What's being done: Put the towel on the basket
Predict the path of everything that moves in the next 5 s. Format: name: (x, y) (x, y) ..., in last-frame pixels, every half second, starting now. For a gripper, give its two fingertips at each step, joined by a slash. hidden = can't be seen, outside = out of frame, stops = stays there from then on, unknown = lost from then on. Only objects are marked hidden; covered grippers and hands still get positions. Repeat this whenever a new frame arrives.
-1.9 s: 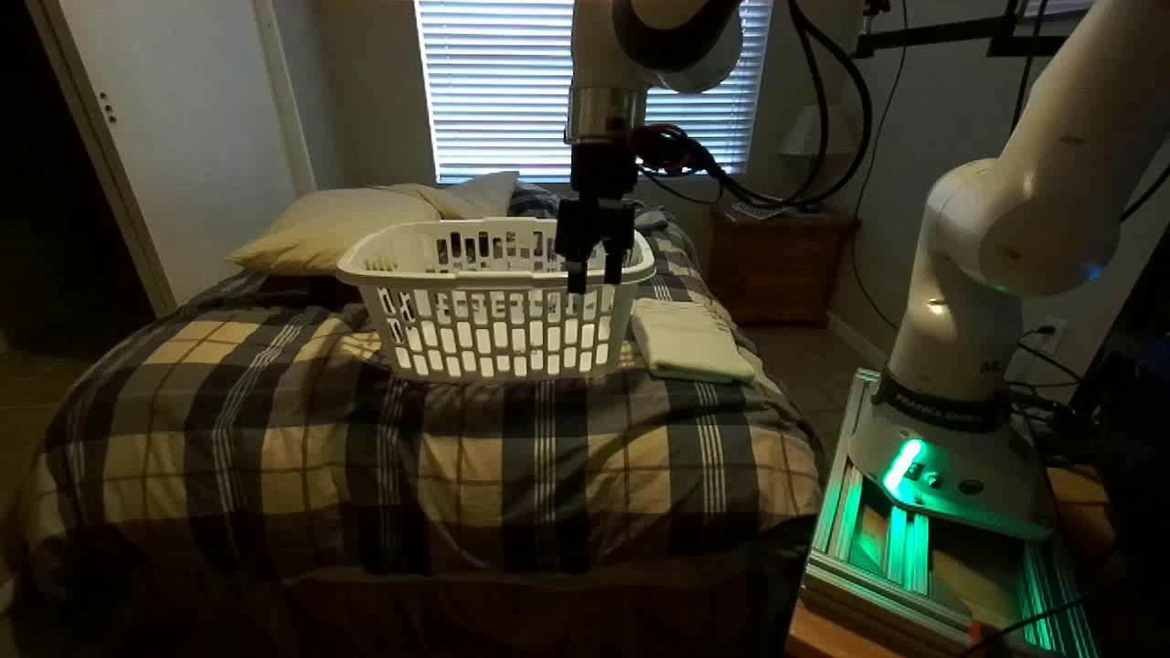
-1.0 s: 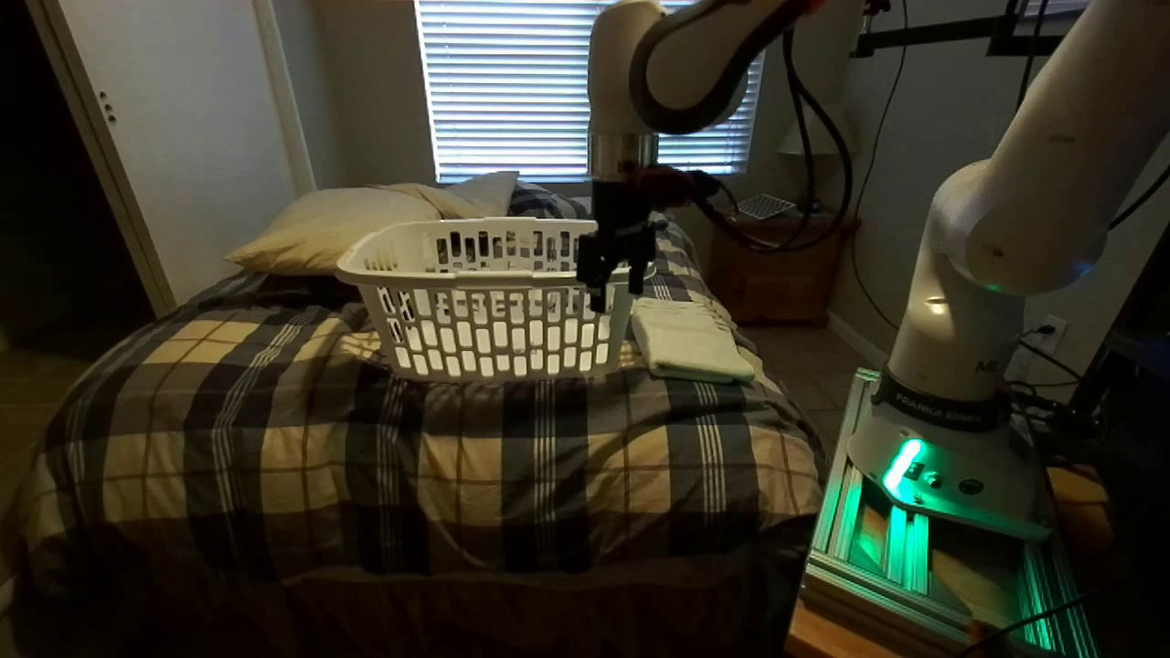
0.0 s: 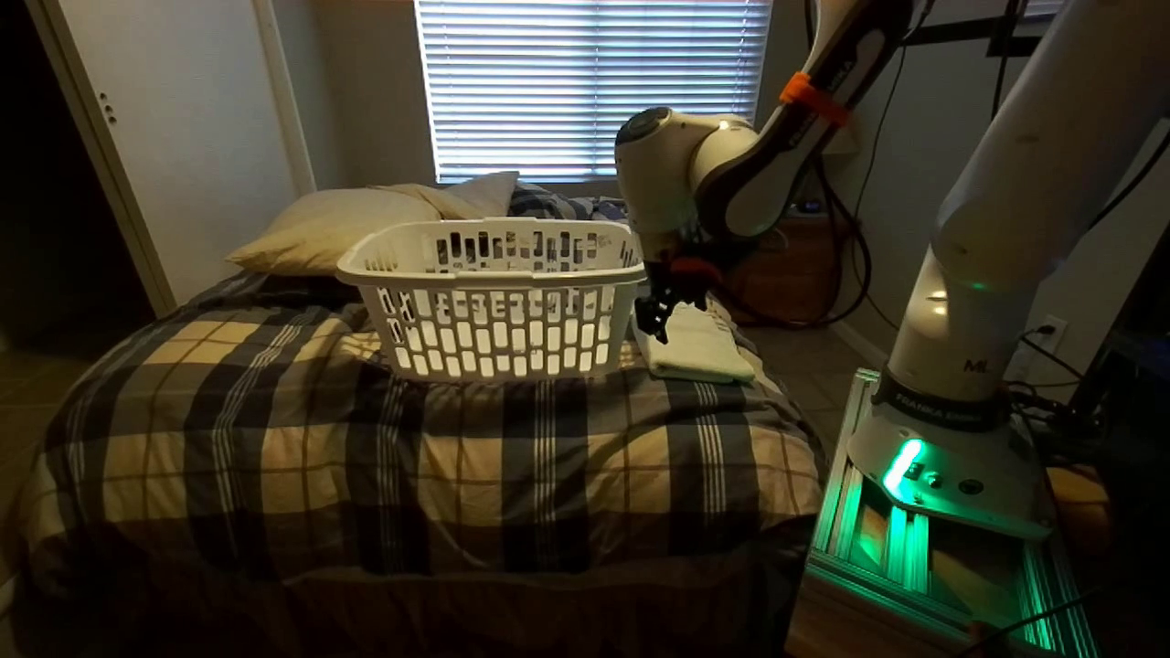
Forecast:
pale green towel: (689, 340) (689, 340) (689, 340) (689, 340) (689, 340) (691, 341) (695, 342) (698, 334) (702, 317) (706, 303) (707, 295)
gripper: (697, 308)/(662, 338) (704, 313)/(668, 344) (699, 308)/(666, 339) (695, 323)/(665, 354) (670, 332)/(644, 364) (660, 359)/(641, 386) (660, 368)/(653, 378) (683, 350)/(680, 353) (708, 300)/(704, 303) (708, 263)/(704, 265) (710, 252)/(706, 255)

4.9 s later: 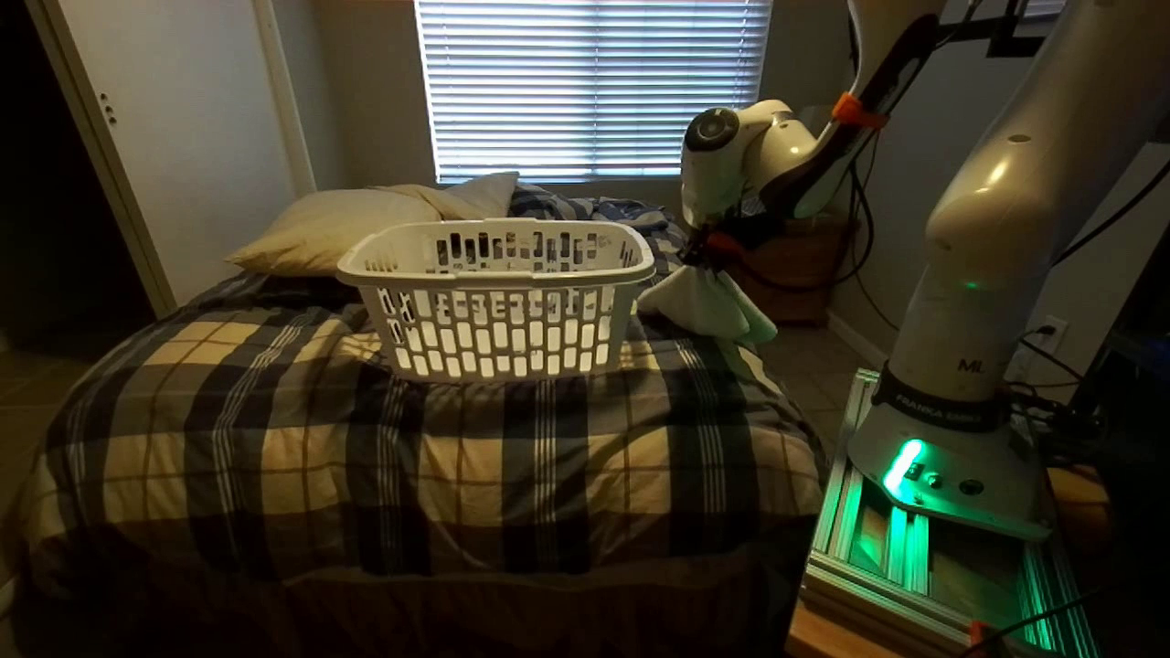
pale green towel: (706, 303) (713, 273) (701, 255) (689, 238) (676, 221) (657, 218) (638, 215) (620, 213) (625, 235) (630, 256) (631, 258)
gripper: (708, 262)/(704, 264) (721, 208)/(716, 210) (702, 146)/(697, 147) (684, 130)/(679, 130) (684, 135)/(679, 135) (657, 127)/(652, 126) (623, 137)/(618, 136) (597, 142)/(593, 141) (582, 152)/(572, 147) (584, 152)/(554, 139) (630, 117)/(586, 114)

